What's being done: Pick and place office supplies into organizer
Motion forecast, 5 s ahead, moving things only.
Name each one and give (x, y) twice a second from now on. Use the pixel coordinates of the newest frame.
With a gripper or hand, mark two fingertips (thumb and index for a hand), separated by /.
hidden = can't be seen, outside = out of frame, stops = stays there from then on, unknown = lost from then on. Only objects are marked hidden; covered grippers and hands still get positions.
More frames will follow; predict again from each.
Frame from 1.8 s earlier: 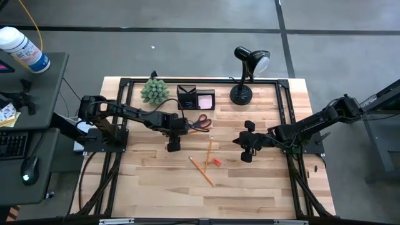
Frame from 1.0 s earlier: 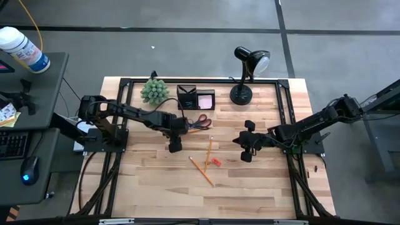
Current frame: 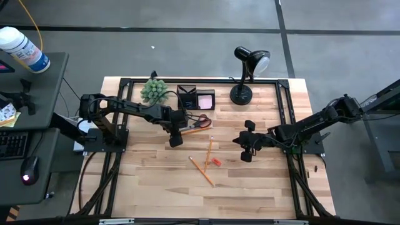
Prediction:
orange pencil: (195, 131) (195, 131) (195, 131) (195, 131) (195, 132) (195, 132) (195, 132) (198, 133) (201, 134) (197, 118) (193, 97)
robot's left gripper: (179, 131)/(180, 137) (177, 132)/(178, 137) (177, 133)/(178, 138) (177, 133)/(178, 138) (177, 136)/(178, 142) (178, 135)/(178, 139) (178, 136)/(178, 138) (178, 137)/(178, 137) (183, 136)/(183, 136) (185, 126)/(185, 126) (181, 100)/(181, 100)

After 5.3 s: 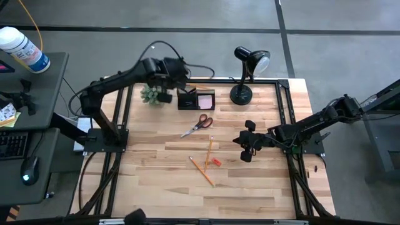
orange pencil: (190, 85) (182, 80) (181, 80) (184, 84) (186, 86) (185, 88) stops
hand on the left: outside outside outside (138, 218)/(132, 211) (144, 217)/(138, 210) (147, 218)/(141, 210) (149, 219)/(144, 209) outside outside outside outside
robot's left gripper: (173, 82)/(173, 82) (160, 68)/(160, 68) (162, 65)/(162, 65) (166, 67)/(166, 67) (170, 71)/(170, 71) (175, 78)/(175, 78) (176, 74)/(172, 78) (179, 78)/(177, 85) (195, 107)/(194, 112) (191, 135)/(190, 139) (184, 145)/(184, 147)

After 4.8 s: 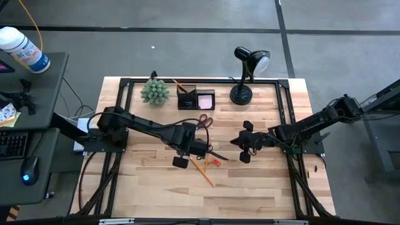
robot's left gripper: (188, 144)/(188, 147) (180, 145)/(180, 146) (167, 136)/(167, 137) (158, 126)/(158, 128) (158, 125)/(158, 127) (164, 126)/(164, 128) stops
robot's right gripper: (229, 142)/(229, 142) (222, 141)/(224, 137) (213, 140)/(219, 138) (203, 136)/(209, 135) (200, 140)/(204, 139) (208, 137)/(214, 136) (206, 132)/(213, 133) (208, 132)/(215, 133) (208, 136)/(215, 137) stops

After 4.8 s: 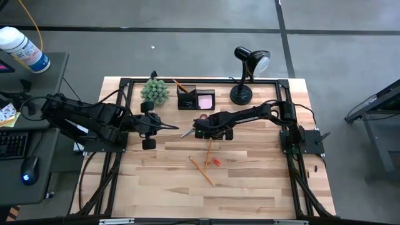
orange pencil: (208, 154) (210, 154) (211, 154) (211, 154) (209, 153) (208, 147) (202, 146) stops
robot's left gripper: (165, 125)/(165, 127) (165, 125)/(165, 127) (165, 125)/(165, 127) (165, 125)/(165, 127) (160, 127)/(160, 129) (155, 126)/(155, 128) stops
robot's right gripper: (208, 137)/(212, 138) (209, 138)/(212, 138) (211, 138)/(211, 138) (211, 137)/(211, 137) (208, 137)/(209, 137) (204, 124)/(204, 124) (197, 101)/(197, 101) (191, 122)/(196, 121) (191, 133)/(198, 131) (193, 133)/(198, 131) (195, 132)/(198, 131)

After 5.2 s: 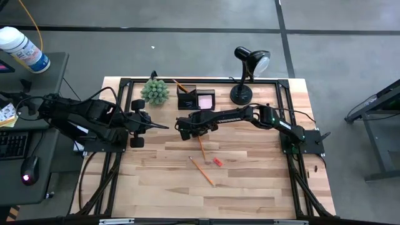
orange pencil: (202, 146) (202, 144) (199, 139) (194, 122) (181, 96) (185, 78) (184, 85) stops
robot's left gripper: (154, 124)/(154, 126) (154, 124)/(154, 126) (153, 124)/(153, 126) (149, 122)/(149, 124) (148, 119)/(148, 121) (150, 116)/(150, 118) (152, 105)/(153, 107) (147, 91)/(149, 93) (162, 95)/(163, 97) (157, 98)/(158, 100) (150, 102)/(151, 104)
robot's right gripper: (196, 132)/(198, 131) (196, 131)/(197, 131) (194, 128)/(195, 128) (188, 110)/(189, 109) (172, 83)/(172, 82) (172, 66)/(172, 65) (169, 71)/(169, 70) (169, 77)/(170, 76) (174, 79)/(175, 77) stops

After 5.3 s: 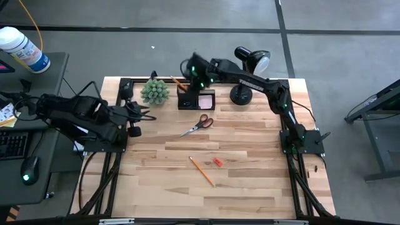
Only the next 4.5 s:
robot's left gripper: (149, 108)/(150, 110) (154, 116)/(154, 118) (167, 137)/(167, 138) (183, 141)/(182, 143) (180, 155)/(179, 157) (180, 155)/(179, 157) (181, 154)/(180, 156) stops
robot's right gripper: (185, 92)/(187, 89) (206, 140)/(208, 135) (209, 148)/(210, 143) (225, 150)/(227, 146) (221, 168)/(223, 163) (211, 162)/(215, 157) (212, 162)/(217, 157) (214, 163)/(219, 158) (216, 164)/(219, 161) (216, 164)/(219, 162)

